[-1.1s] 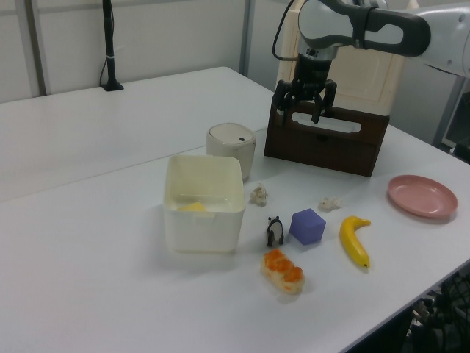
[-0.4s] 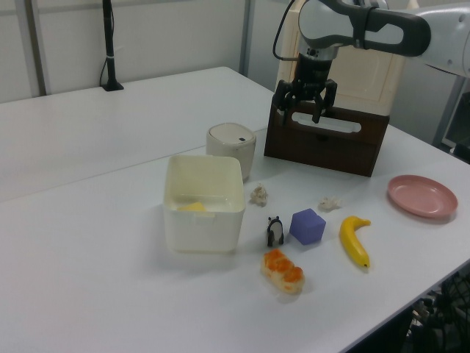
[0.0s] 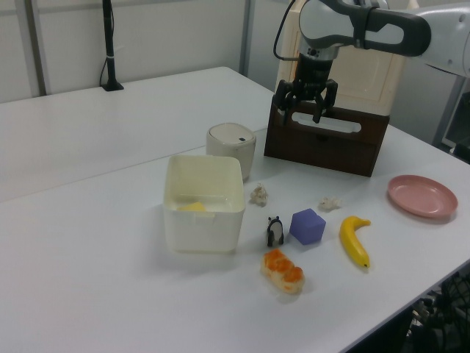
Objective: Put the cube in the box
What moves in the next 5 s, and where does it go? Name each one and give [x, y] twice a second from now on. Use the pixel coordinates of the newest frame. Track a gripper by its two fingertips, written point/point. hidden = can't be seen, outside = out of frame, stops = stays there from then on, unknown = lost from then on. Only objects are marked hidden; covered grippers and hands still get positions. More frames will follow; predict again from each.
purple cube: [308, 227] [308, 227] [308, 227] [308, 227] [308, 227] [308, 227] [307, 226] [305, 228] [305, 228] [302, 221] [269, 189]
gripper: [314, 122]/[283, 123] [314, 122]/[284, 124] [315, 125]/[285, 127] [313, 140]/[285, 144] [319, 175]/[295, 184] [326, 206]/[304, 220] [321, 215]/[299, 229] [318, 215]/[296, 230] [318, 213]/[296, 227] [308, 225]/[293, 235] [287, 165]/[272, 170]

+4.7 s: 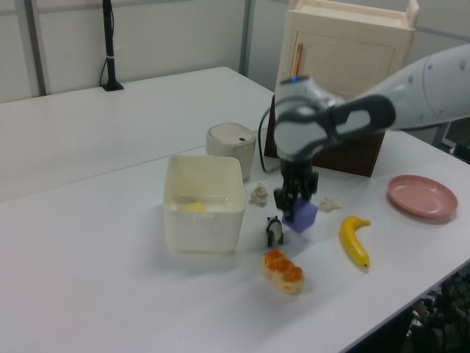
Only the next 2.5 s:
purple cube: [300, 215] [250, 173] [214, 162] [204, 191] [201, 202] [201, 202]
gripper: [305, 214]/[291, 223] [267, 142]/[250, 145] [213, 171]/[194, 172] [222, 164]/[191, 166] [280, 133]/[250, 137] [320, 117]/[291, 121]

